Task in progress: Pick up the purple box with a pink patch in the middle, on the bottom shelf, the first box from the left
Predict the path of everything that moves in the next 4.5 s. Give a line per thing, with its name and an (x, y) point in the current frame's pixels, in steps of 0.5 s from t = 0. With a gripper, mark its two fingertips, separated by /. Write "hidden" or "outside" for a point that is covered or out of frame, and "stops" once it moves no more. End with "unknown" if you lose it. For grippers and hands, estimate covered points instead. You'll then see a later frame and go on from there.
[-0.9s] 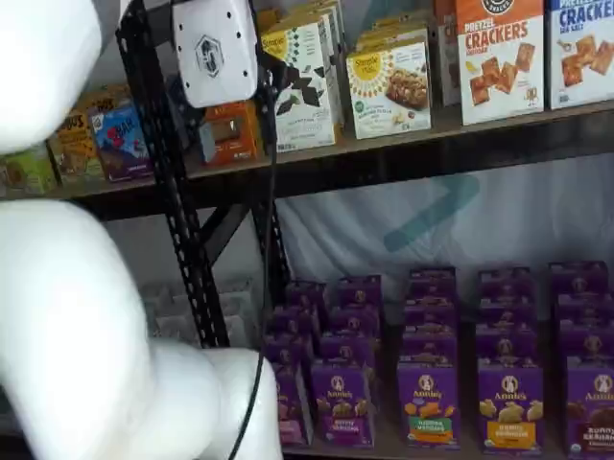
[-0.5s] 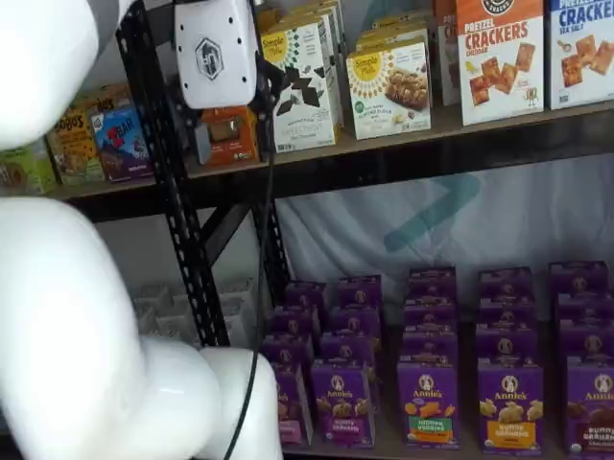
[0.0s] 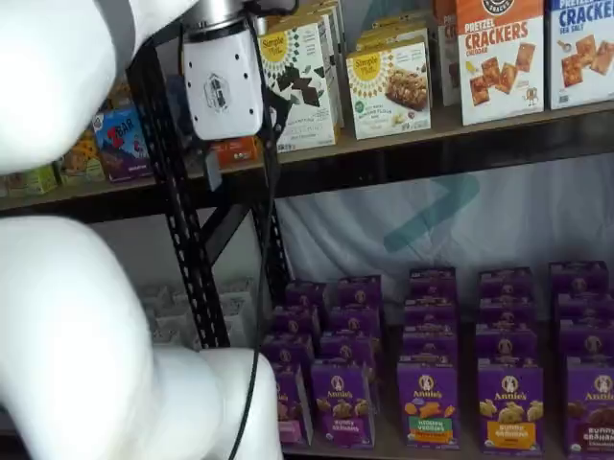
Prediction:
gripper: (217, 182)/(270, 179) (229, 227)/(278, 224) (242, 272)/(287, 267) (249, 307)/(291, 302) (241, 346)/(281, 344) (230, 374)/(269, 376) (225, 394)/(263, 395) (230, 386)/(265, 388) (241, 375)/(275, 377) (252, 368)/(285, 370)

